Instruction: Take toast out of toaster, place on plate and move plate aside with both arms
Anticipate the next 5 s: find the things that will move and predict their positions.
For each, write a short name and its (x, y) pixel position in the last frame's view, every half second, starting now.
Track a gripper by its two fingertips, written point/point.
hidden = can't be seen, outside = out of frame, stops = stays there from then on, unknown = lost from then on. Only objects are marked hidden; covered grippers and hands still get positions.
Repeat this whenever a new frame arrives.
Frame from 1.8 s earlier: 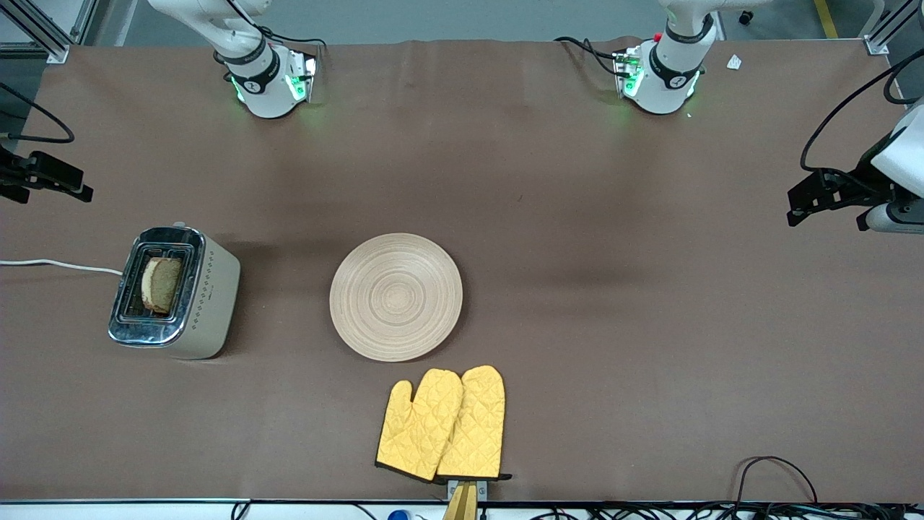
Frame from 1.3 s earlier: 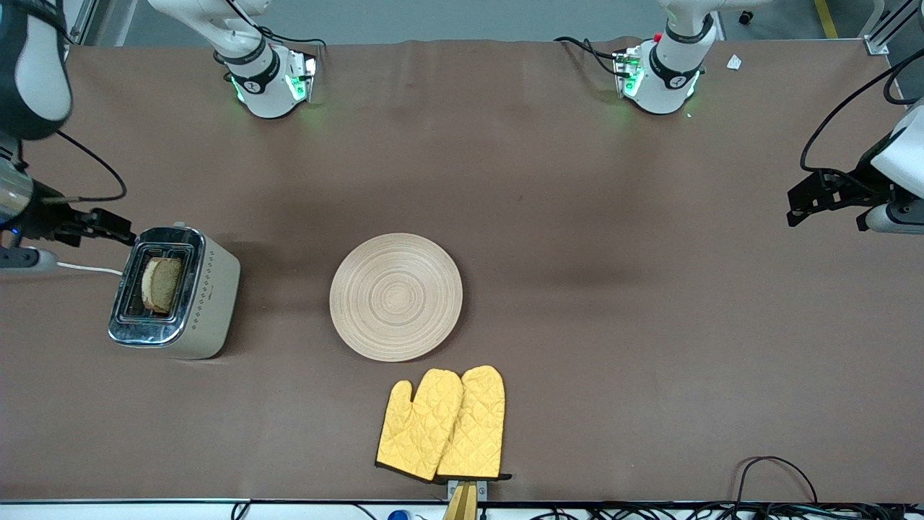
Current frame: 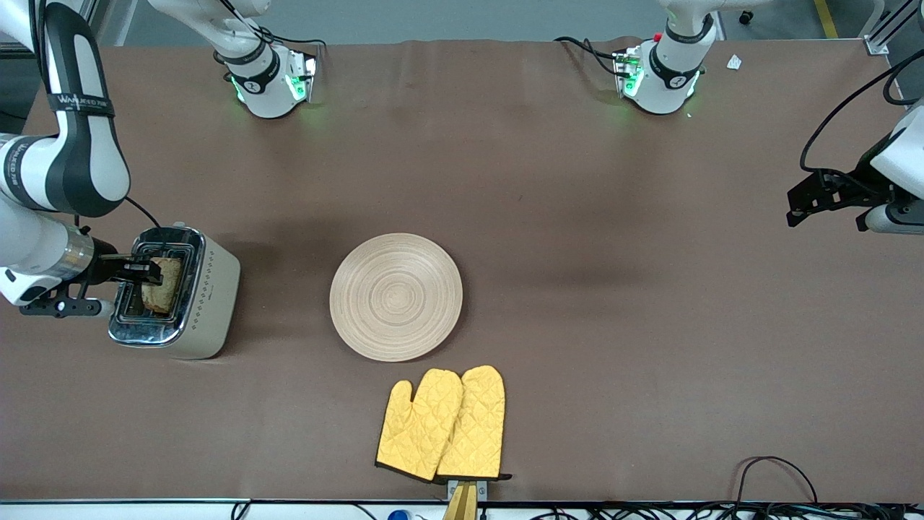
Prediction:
slice of toast: (165, 286) (164, 286) (157, 277) (203, 269) (310, 274) (396, 285) (402, 290) (386, 296) (378, 296) stops
robot's left gripper: (793, 222)/(856, 226) (793, 222)/(856, 226) (793, 222)/(856, 226) (793, 222)/(856, 226) (793, 222)/(856, 226) (793, 222)/(856, 226) (793, 222)/(857, 226) (789, 225)/(852, 229) (711, 249)/(755, 256) (598, 297)/(627, 297) (499, 302)/(525, 297)
robot's right gripper: (136, 280)/(159, 280) (148, 281)/(151, 281) (125, 270)/(128, 270) (160, 258)/(164, 258) (310, 265)/(313, 266) (386, 273)/(389, 274) (392, 285)/(394, 285) (355, 290)/(358, 291) (346, 286)/(348, 286) (331, 285)/(350, 288) (286, 282)/(323, 290)

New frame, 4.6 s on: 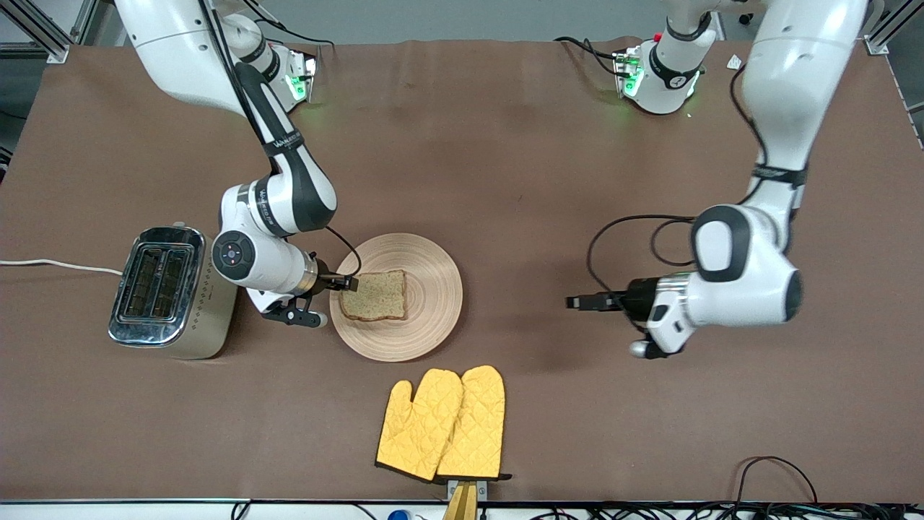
slice of toast: (372, 296) (372, 296) (372, 296) (372, 296) (368, 297) (379, 310) (454, 318) (567, 325) (612, 317) (630, 313) (630, 313)
round wooden plate: (396, 296) (396, 296) (396, 296) (396, 296) (391, 298) (401, 311) (478, 322) (595, 329) (640, 321) (657, 316) (656, 315)
robot's left gripper: (568, 302)/(595, 300) (476, 296)/(501, 290) (445, 293)/(471, 289) (432, 292)/(455, 289) (439, 293)/(444, 294) (449, 309)/(453, 310) (527, 325)/(530, 326) (657, 334)/(659, 335) (703, 324)/(704, 325) (707, 316)/(707, 317) (736, 315)/(746, 323)
robot's right gripper: (326, 282)/(352, 286) (263, 284)/(300, 294) (145, 266)/(188, 276) (44, 223)/(94, 227) (12, 200)/(69, 203) (15, 200)/(76, 201) (27, 199)/(88, 199) (34, 198)/(94, 197) stops

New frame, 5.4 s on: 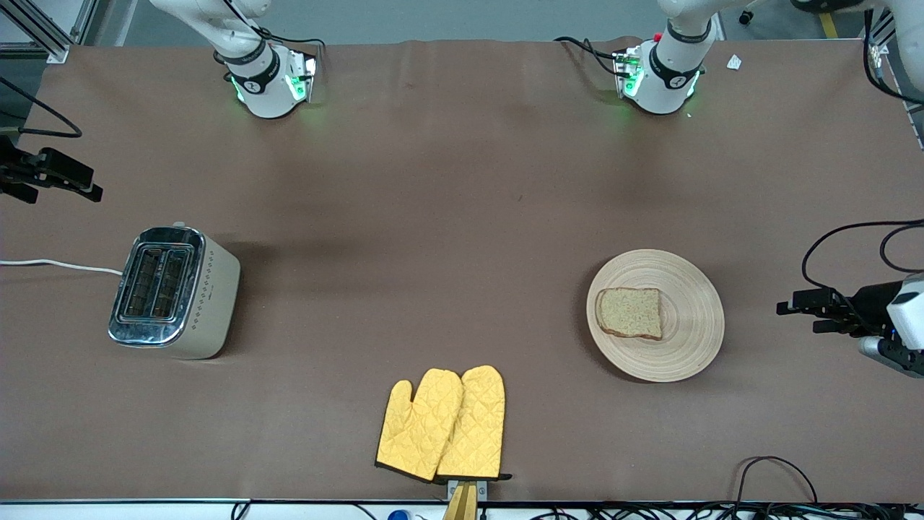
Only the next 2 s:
robot's left gripper: (779, 310)/(813, 327) (779, 272)/(829, 287) (759, 237)/(817, 248) (755, 205)/(815, 215) (774, 193)/(839, 202)

